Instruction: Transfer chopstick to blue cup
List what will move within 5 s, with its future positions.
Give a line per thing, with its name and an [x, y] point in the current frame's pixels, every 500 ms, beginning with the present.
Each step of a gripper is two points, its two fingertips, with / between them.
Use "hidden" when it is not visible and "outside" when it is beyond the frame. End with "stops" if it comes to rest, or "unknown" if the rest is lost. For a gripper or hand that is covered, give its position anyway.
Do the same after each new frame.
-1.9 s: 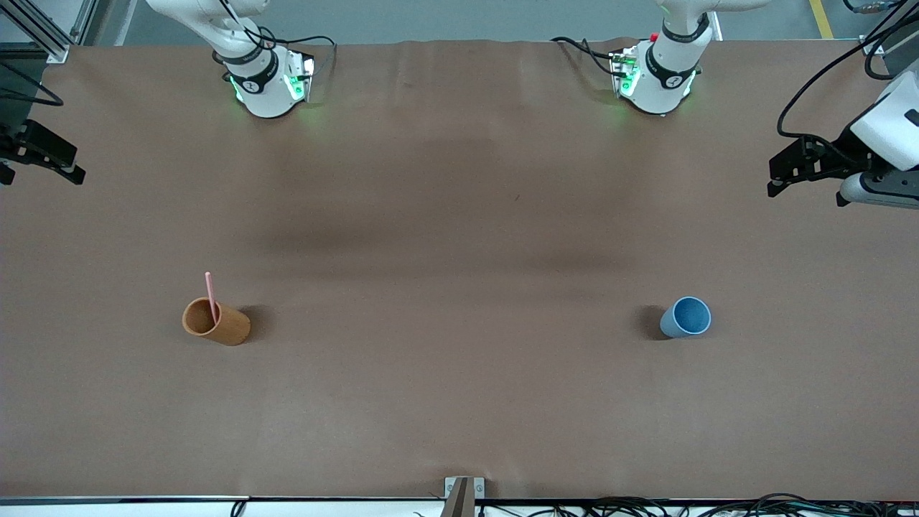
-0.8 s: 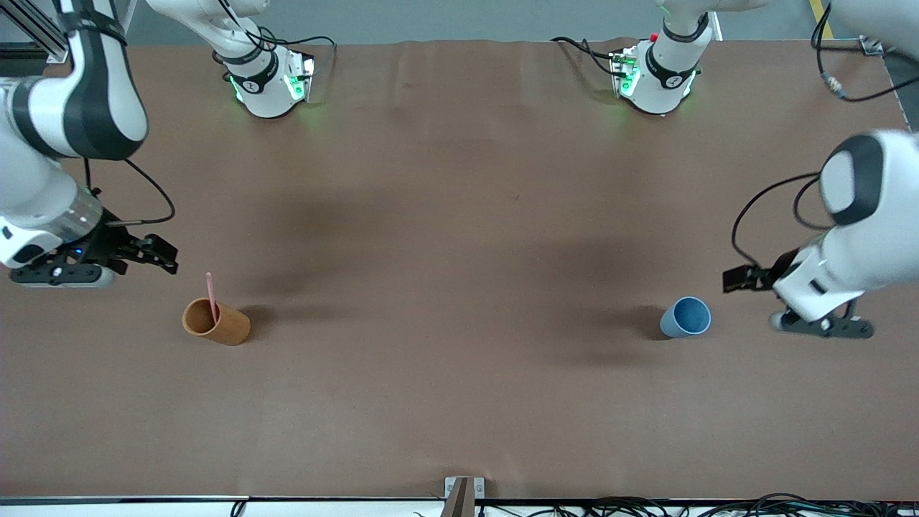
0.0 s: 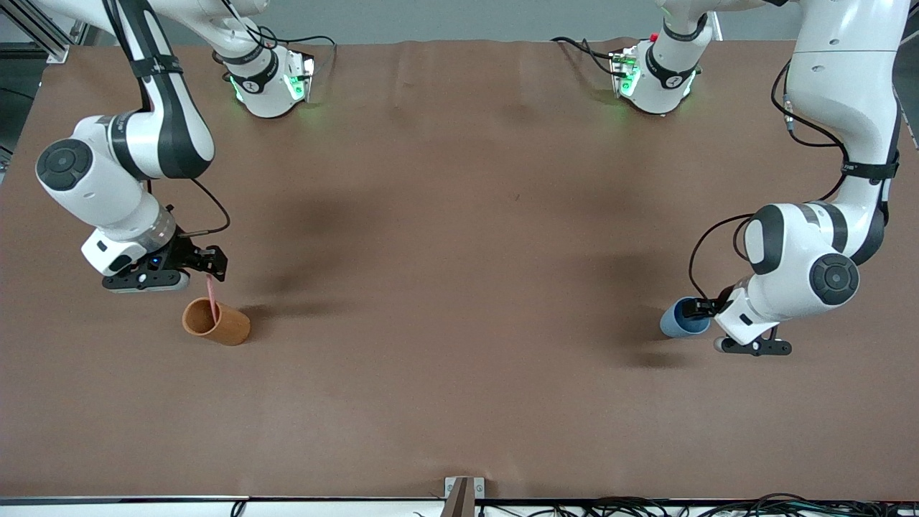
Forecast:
pink chopstick: [213, 302] [213, 302] [213, 304] [213, 304] [213, 304] [216, 305] [211, 307] [170, 297] [204, 251] [349, 236] [430, 244]
blue cup: [686, 317] [685, 315] [638, 312] [547, 283] [484, 271] [470, 275] stops
robot's left gripper: [685, 314]/[722, 316] [693, 316]/[702, 317] [666, 321]/[668, 321] [554, 275]/[556, 274] [492, 267]/[494, 266] [481, 270]/[483, 269] [488, 283]/[514, 274] [602, 273]/[653, 263] [748, 240]/[808, 248] [762, 221]/[824, 226] [762, 212]/[824, 219]
robot's right gripper: [187, 279]/[220, 277] [199, 279]/[219, 277] [199, 283]/[212, 282] [199, 284]/[209, 284] [201, 281]/[211, 280] [200, 281]/[205, 281] [192, 281]/[197, 281] [140, 262]/[145, 262] [168, 211]/[173, 211] [333, 196]/[338, 197] [417, 209]/[422, 211]

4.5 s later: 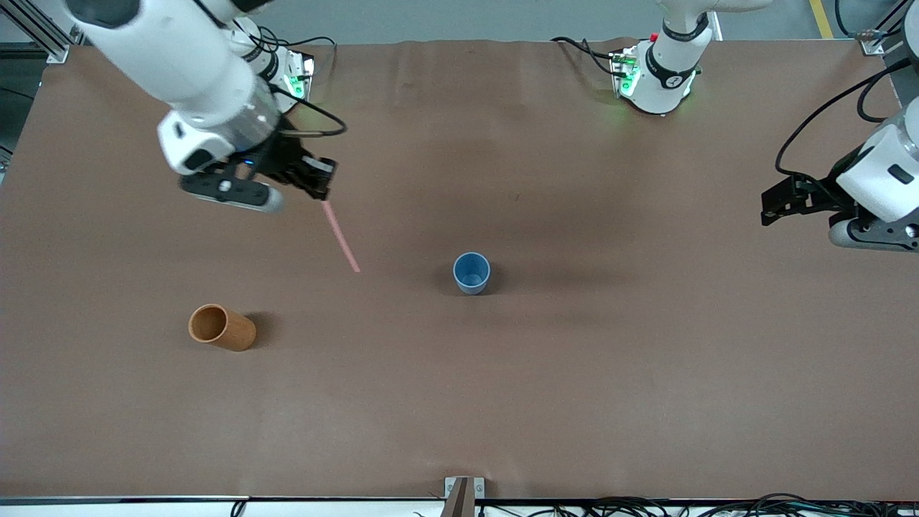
pink chopstick: [342, 236] [423, 243] [455, 240] [466, 246] stops
robot's right gripper: [320, 195]/[325, 195] [413, 211]/[417, 212] [447, 204]/[451, 206] [454, 215]/[459, 216] [466, 228]/[471, 229] [449, 234]/[477, 241] [331, 242]/[383, 250] [118, 222]/[179, 227] [22, 197]/[85, 203] [2, 191]/[67, 197] [4, 160]/[69, 165]

